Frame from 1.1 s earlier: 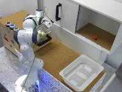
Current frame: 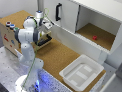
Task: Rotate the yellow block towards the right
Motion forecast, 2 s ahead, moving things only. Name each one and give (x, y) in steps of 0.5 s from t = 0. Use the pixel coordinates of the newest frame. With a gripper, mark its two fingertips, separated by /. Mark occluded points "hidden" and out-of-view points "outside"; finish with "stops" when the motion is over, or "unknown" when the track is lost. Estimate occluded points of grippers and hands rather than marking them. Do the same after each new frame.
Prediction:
gripper: (42, 33)/(40, 35) (41, 33)/(40, 34) (40, 31)/(38, 32) (39, 32)/(37, 32) (40, 32)/(38, 32)

